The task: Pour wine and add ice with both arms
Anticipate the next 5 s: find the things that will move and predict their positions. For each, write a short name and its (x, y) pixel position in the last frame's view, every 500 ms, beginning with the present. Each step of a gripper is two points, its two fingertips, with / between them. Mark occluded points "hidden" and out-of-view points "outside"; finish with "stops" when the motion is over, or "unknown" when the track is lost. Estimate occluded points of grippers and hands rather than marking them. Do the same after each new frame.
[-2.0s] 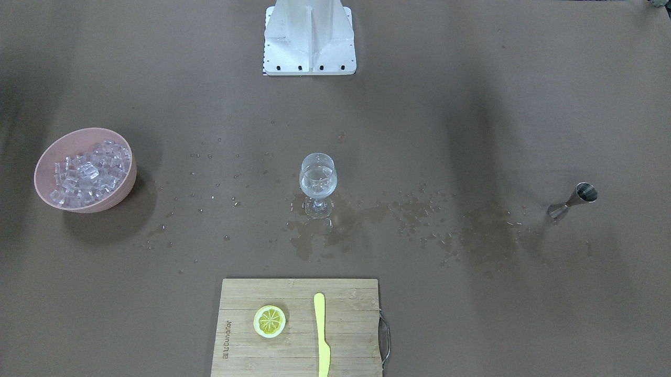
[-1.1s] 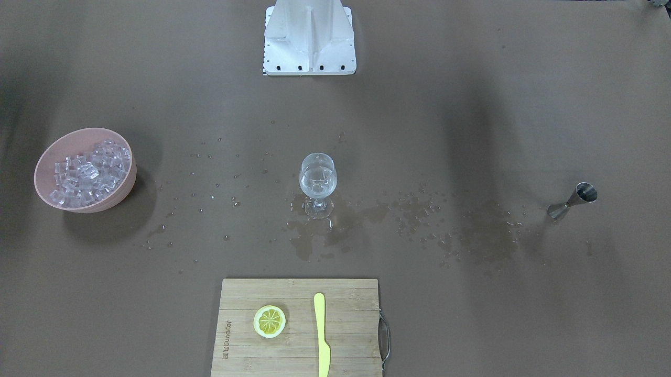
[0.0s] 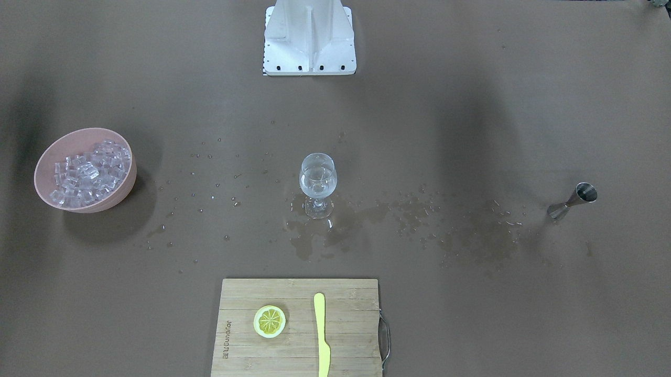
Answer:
robot's left gripper: outside outside outside outside outside outside/(664, 138) (666, 143)/(621, 148) (652, 150)/(617, 163) (644, 161)/(615, 177) (622, 182)/(594, 198) (612, 191)/(584, 207)

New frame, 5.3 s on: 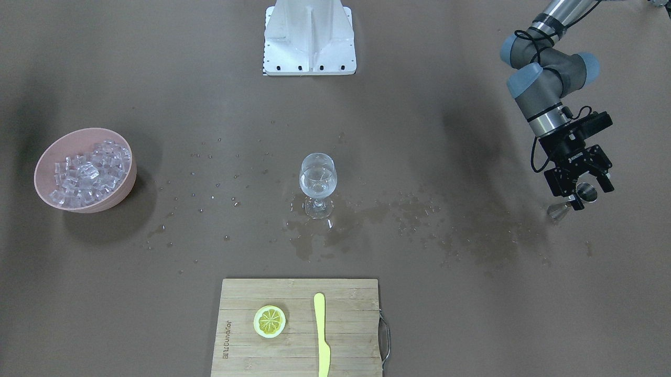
steel jigger: (572, 201) (572, 201) (572, 201) (572, 201) (572, 201) (573, 202) (573, 202) (575, 203) (574, 203) (551, 198) (530, 193)
robot's left gripper: (610, 192)/(581, 209) (606, 195)/(578, 211) (600, 199)/(571, 216) (594, 203)/(565, 220) (591, 207)/(566, 222) (587, 214)/(576, 220) (587, 213)/(576, 220) (585, 214)/(576, 219) (577, 214)/(570, 218) (558, 213)/(550, 216) (532, 212)/(524, 213)

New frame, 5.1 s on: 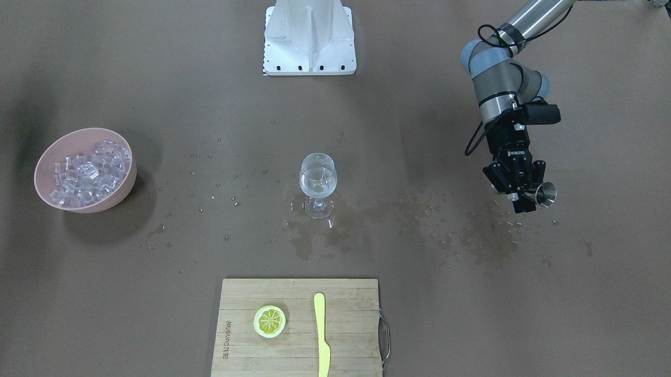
steel jigger: (527, 193) (485, 179) (443, 165) (409, 152) (383, 142) (357, 132) (346, 136) (348, 152) (342, 147) (338, 148) (337, 149)
robot's left gripper: (530, 211)/(521, 212) (487, 200)/(478, 200) (430, 182)/(420, 179) (380, 158)/(372, 152) (349, 138)/(342, 130) (338, 142)/(331, 135) (336, 156)/(329, 150) (343, 167)/(336, 161) (342, 157)/(335, 151) (339, 159)/(332, 152) (340, 162)/(333, 156)

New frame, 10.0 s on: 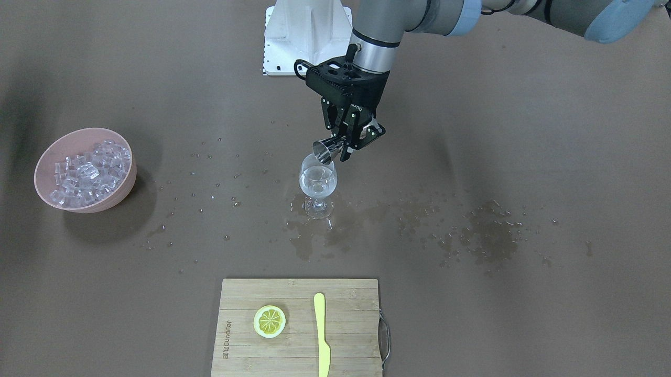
steel jigger: (334, 147) (376, 154) (417, 161) (471, 168) (559, 175) (641, 186) (650, 196) (644, 201) (638, 207) (634, 210) (631, 213)
robot's left gripper: (344, 159)/(337, 154) (356, 167)/(347, 161) (391, 178)/(381, 172) (457, 188)/(446, 182) (554, 198)/(543, 195) (648, 208)/(640, 209) (667, 211)/(661, 216) (639, 213)/(635, 219) (646, 216)/(643, 223) (645, 219)/(641, 226) (641, 222)/(637, 229)

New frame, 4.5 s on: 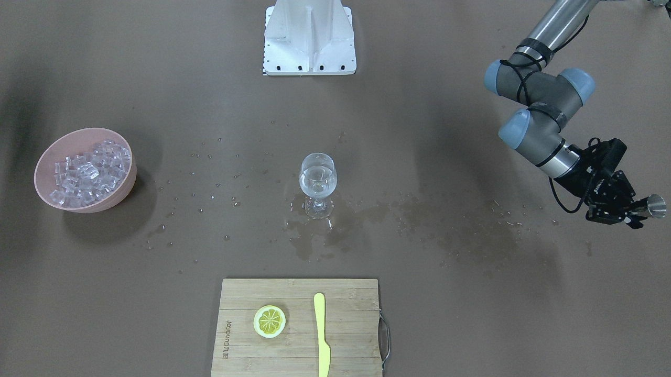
steel jigger: (634, 210) (631, 213) (613, 221) (604, 223) stops
robot's left gripper: (645, 219)/(641, 226) (641, 222)/(637, 229) (636, 224)/(629, 236) (635, 222)/(625, 238) (632, 216)/(611, 243) (637, 217)/(609, 240) (663, 206)/(629, 226) outside/(630, 213) outside/(637, 181) outside/(667, 138) outside

